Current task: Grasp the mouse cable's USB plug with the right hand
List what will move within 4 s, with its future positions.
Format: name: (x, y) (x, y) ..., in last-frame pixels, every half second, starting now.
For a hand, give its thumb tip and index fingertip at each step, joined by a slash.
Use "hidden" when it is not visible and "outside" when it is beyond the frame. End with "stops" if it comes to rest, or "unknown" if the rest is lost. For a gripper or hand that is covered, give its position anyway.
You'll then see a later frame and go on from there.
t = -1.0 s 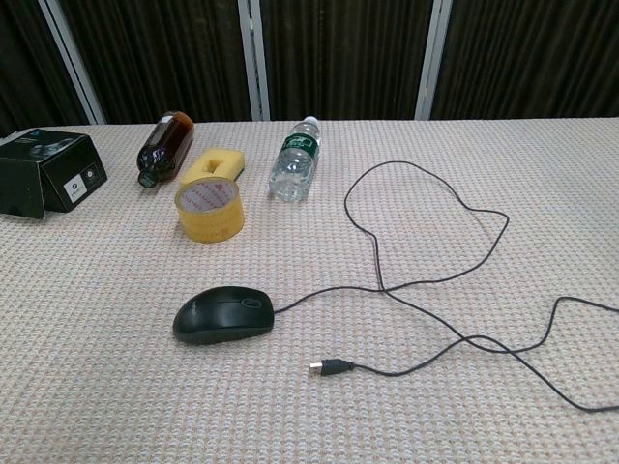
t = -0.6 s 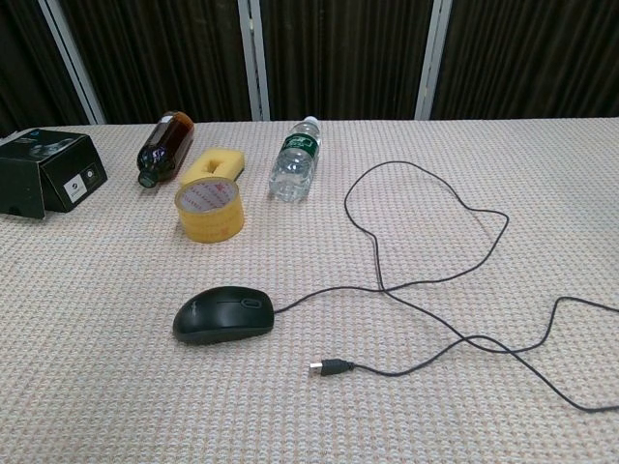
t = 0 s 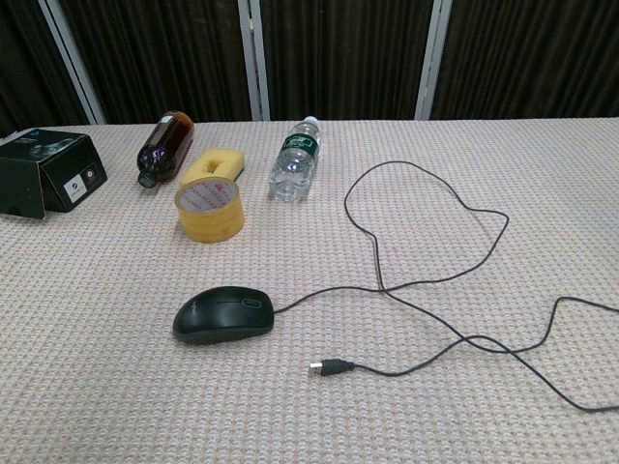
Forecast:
grey robot hand with orange thumb: outside outside (563, 255)/(523, 190) (427, 311)/(406, 268) (370, 349)/(355, 312) (356, 366)/(347, 333) (346, 381)/(341, 350) (341, 381)/(341, 355) (336, 370)/(339, 353)

